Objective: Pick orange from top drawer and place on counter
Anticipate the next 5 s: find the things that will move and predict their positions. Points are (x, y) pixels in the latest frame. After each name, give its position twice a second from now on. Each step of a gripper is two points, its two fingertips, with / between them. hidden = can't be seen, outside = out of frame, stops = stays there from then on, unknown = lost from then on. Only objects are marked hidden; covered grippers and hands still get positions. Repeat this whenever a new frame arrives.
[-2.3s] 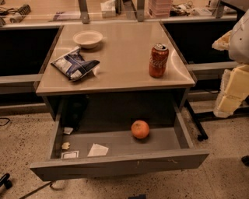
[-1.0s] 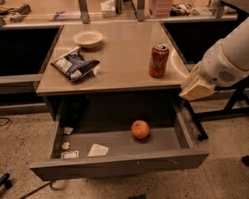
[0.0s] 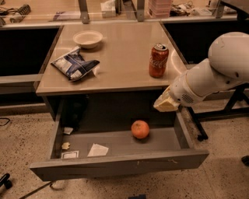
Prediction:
orange: (140, 129) (140, 129) (140, 129) (140, 129) (140, 129) (140, 129) (140, 129) (140, 129) (139, 130) (136, 129) (131, 121)
robot gripper: (154, 107)/(156, 102) (154, 113)/(156, 109) (154, 120)/(156, 115) (153, 124)/(154, 119) (150, 131)/(153, 119) (147, 137)/(152, 118) (142, 140)/(148, 119) (138, 143)/(144, 115) (133, 142)/(138, 117) (128, 137)/(131, 118) (122, 129)/(124, 111)

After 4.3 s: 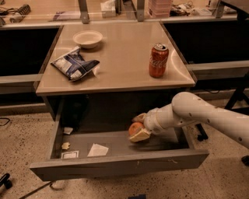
orange: (137, 131) (132, 124) (127, 116) (122, 103) (116, 79) (116, 75) (114, 74) (111, 70) (111, 68) stops
robot gripper: (130, 139)/(133, 120) (124, 131)/(126, 113) (118, 124)/(120, 106) (112, 110)/(114, 93) (106, 86)/(110, 67) (106, 82)/(109, 63) (103, 80)/(107, 62) (101, 75)/(105, 58) (101, 73)/(106, 58) stops

